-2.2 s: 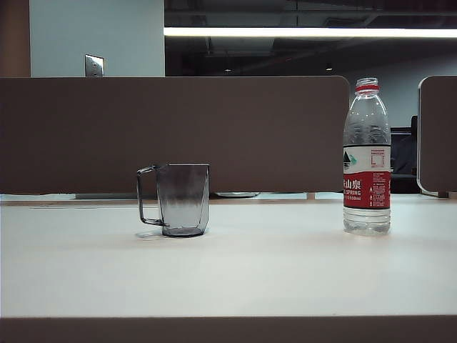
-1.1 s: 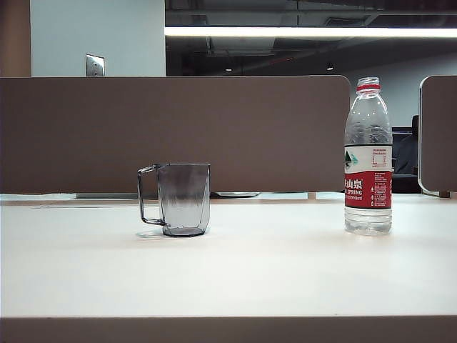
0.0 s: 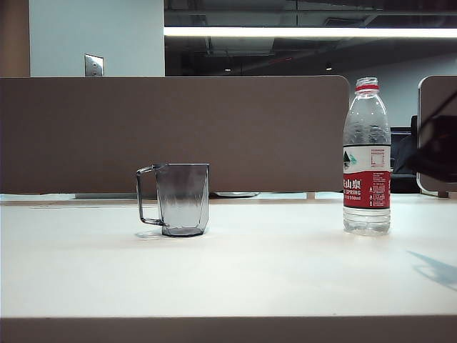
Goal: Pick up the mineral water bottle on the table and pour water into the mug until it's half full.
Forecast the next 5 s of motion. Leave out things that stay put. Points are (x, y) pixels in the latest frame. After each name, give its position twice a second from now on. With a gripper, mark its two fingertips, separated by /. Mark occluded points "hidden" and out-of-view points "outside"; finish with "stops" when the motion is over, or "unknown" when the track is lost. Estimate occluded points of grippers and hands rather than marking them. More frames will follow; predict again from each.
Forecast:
clear water bottle with red label: (367, 158) (367, 158) (367, 158) (367, 158) (368, 158) (368, 158) (368, 153) (357, 140) (315, 131) (277, 126) (267, 125)
robot's right gripper: (426, 169)/outside (374, 181)/(422, 180) (354, 180)/(397, 179) (351, 179)/(394, 179) (351, 179)/(394, 178) (357, 179)/(388, 178) (357, 178)/(388, 178) (349, 159)/(377, 159) (303, 155)/(329, 151) (274, 159)/(296, 143) (271, 160)/(288, 136)

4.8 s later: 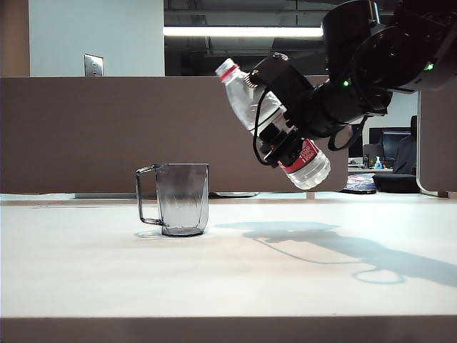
clear water bottle with red label: (271, 124) (260, 126) (256, 122) (249, 120) (241, 130) (245, 129) (249, 139) (252, 136) (254, 136) (257, 136) (261, 136)
robot's right gripper: (275, 158)/(294, 137) (270, 159)/(284, 133) (267, 144)/(277, 115) (267, 159)/(272, 125) (263, 165)/(261, 130) (265, 160)/(261, 125) (271, 171)/(269, 137) (275, 168)/(270, 134) (276, 162)/(269, 128) (281, 162)/(274, 128) (284, 161)/(277, 128)

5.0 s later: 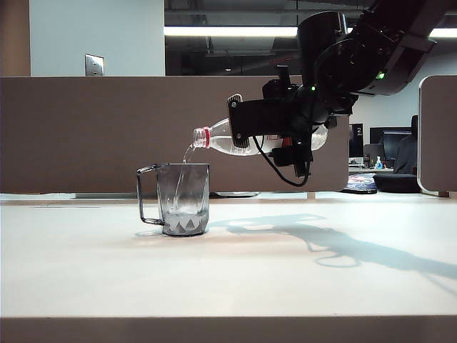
clear water bottle with red label: (261, 136) (261, 136) (261, 135) (261, 136) (261, 136) (261, 135) (265, 133) (260, 130) (272, 139) (283, 143) (288, 139)
robot's right gripper: (284, 161)/(277, 128) (284, 161)/(277, 128) (283, 160)/(277, 127) (283, 160)/(277, 127) (284, 160)/(276, 127) (284, 160)/(276, 127) (288, 159)/(284, 126) (278, 160)/(282, 127) (282, 167)/(300, 139) (280, 172)/(310, 155) (277, 163)/(311, 160)

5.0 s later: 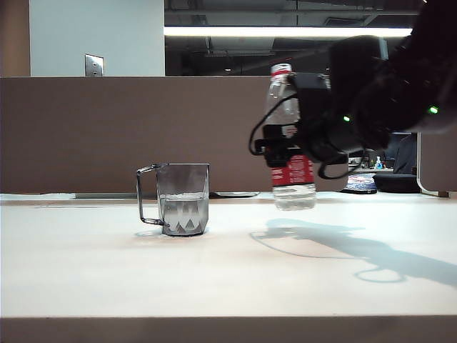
clear water bottle with red label: (288, 139) (292, 149) (295, 155) (296, 157) stops
robot's right gripper: (277, 163)/(311, 160) (283, 177)/(316, 176) (283, 180)/(316, 179) (278, 180)/(322, 179) (295, 165)/(342, 165) (328, 135)/(378, 143) (396, 121)/(397, 121) (399, 131)/(400, 131) outside outside outside

